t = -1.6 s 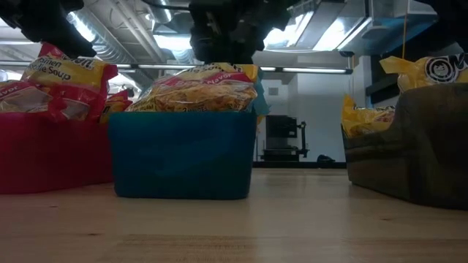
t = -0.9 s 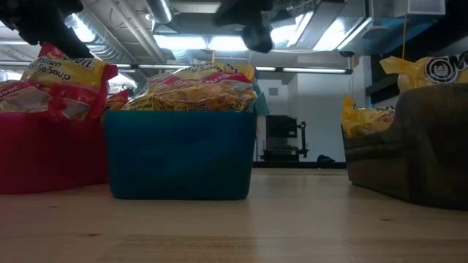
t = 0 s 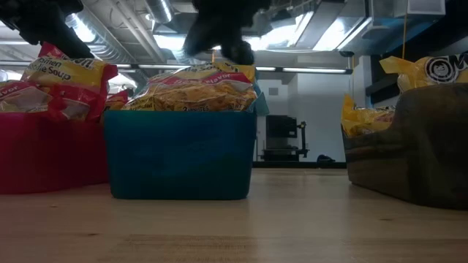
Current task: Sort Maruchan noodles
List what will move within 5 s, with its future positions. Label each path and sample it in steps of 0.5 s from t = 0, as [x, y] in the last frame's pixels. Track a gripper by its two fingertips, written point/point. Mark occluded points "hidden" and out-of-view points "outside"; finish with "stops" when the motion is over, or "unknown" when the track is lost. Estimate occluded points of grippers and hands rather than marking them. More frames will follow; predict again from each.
blue plastic bin: [180, 154] [180, 154] [181, 154] [187, 154] stops
robot's left gripper: [93, 58]/[90, 53] [93, 58]/[89, 53] [93, 58]/[89, 53] [93, 58]/[89, 53] [92, 59]/[89, 54] [90, 25]/[84, 16] [50, 37]/[42, 26] [55, 62]/[47, 54] [49, 82]/[42, 75] [40, 87]/[32, 80] [31, 92]/[26, 89]
robot's right gripper: [188, 48]/[189, 51] [156, 61]/[158, 64] [183, 87]/[184, 89] [194, 95]/[196, 97] [197, 46]/[197, 47] outside outside outside stops

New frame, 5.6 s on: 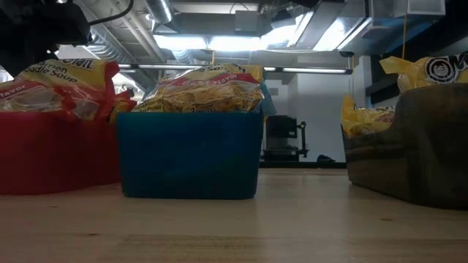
red beef ramen packet: [27, 109] [31, 109] [31, 109] [31, 109] [31, 109] [31, 109] [32, 109] [34, 109] [40, 95] [40, 87] [38, 83]
red and yellow ramen packet: [69, 91] [75, 90] [75, 90] [76, 90] [76, 90] [76, 90] [77, 90] [79, 90] [91, 89] stops
robot's left gripper: [27, 98]/[24, 95] [44, 86]/[41, 82] [8, 80]/outside outside outside [9, 110]/outside [0, 121]/outside outside [15, 64]/[15, 63] outside [14, 47]/[14, 47]
robot's right gripper: outside outside/[264, 1] [267, 2]/[268, 3] [271, 4]/[271, 6] [275, 8]/[276, 9] [274, 9]/[275, 11] [274, 9]/[275, 11] [276, 10]/[276, 12] stops

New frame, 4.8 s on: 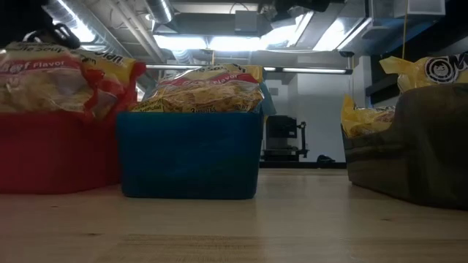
red beef ramen packet: [39, 83] [38, 83] [38, 78] [33, 77] [20, 82] [8, 74] [5, 101] [2, 131] [1, 139] stops
red and yellow ramen packet: [93, 87] [91, 87] [87, 89] [81, 95] [73, 106] stops
robot's left gripper: [5, 49]/[5, 49] [18, 50]/[18, 50] [37, 53]/[37, 53] [49, 39]/[49, 39] [39, 53]/[39, 53] outside outside outside [46, 37]/[36, 30] [49, 27]/[44, 20] [46, 29]/[40, 23]
robot's right gripper: [278, 12]/[278, 13] [278, 12]/[278, 13] [278, 12]/[278, 13] [276, 14]/[277, 15] [276, 13]/[276, 14] [276, 13]/[276, 14] [269, 4]/[270, 6] outside outside outside outside

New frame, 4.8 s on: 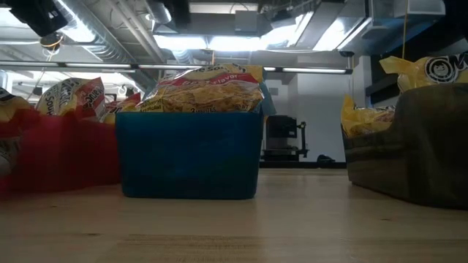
red and yellow ramen packet: [70, 107] [70, 107] [70, 107] [70, 107] [70, 107] [70, 107] [70, 107] [69, 98] [71, 98] [72, 94] [73, 88]
robot's left gripper: [48, 29]/[42, 23] [39, 39]/[32, 34] [42, 35]/[35, 29] [42, 34]/[35, 29] [42, 34]/[36, 28] [42, 34]/[36, 28] [42, 33]/[36, 28] [42, 33]/[36, 28] [40, 33]/[33, 27] [47, 36]/[39, 30] [65, 37]/[56, 29]
robot's right gripper: outside outside/[116, 5] [82, 28]/[102, 55] [92, 69]/[113, 88] [92, 68]/[106, 81] [84, 76]/[100, 90] [87, 79]/[92, 83] [81, 67]/[82, 67] [83, 60]/[83, 60] [87, 63]/[87, 63] [83, 58]/[83, 58]

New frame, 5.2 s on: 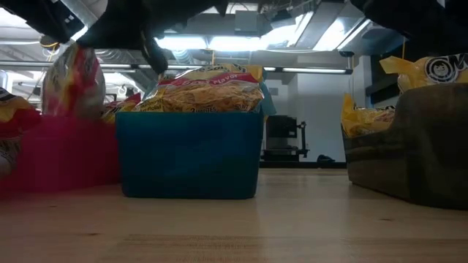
red and yellow ramen packet: [73, 86] [69, 70] [65, 68] [66, 70] [70, 87] [75, 110] stops
robot's left gripper: [66, 40]/[57, 34] [73, 33]/[64, 26] [77, 33]/[68, 26] [69, 29]/[69, 29] [68, 33]/[68, 33] [68, 34]/[66, 33] [0, 29]/outside outside outside outside outside
robot's right gripper: [82, 48]/[82, 48] [82, 27]/[83, 28] [74, 15]/[74, 15] [77, 21]/[77, 22] [74, 17]/[82, 30] [95, 45]/[110, 65] [95, 45]/[111, 67] [159, 35]/[170, 54] outside/[263, 6] outside [365, 37]/[365, 42]

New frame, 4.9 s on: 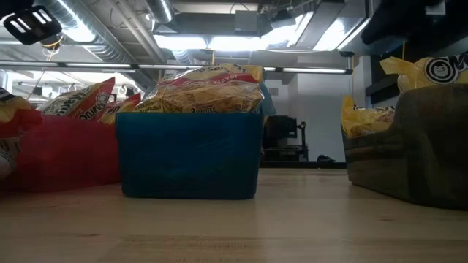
red beef ramen packet: [1, 139] [2, 140] [3, 140] [3, 141] [5, 133] [19, 76] [40, 71] [49, 75] [53, 72] [63, 67] [70, 71]
robot's left gripper: outside outside outside outside outside outside [32, 36]/[32, 36] [66, 52]/[66, 52] [72, 51]/[71, 51] [73, 33]/[73, 33] [77, 37]/[77, 37]
robot's right gripper: [361, 35]/[362, 38] [362, 29]/[361, 34] [362, 30]/[361, 35] [364, 36]/[364, 41] [364, 35]/[364, 40] [364, 36]/[364, 41] [365, 36]/[364, 41] [365, 38]/[365, 43] [367, 43]/[367, 48] [368, 46]/[368, 50] [369, 47]/[368, 52]

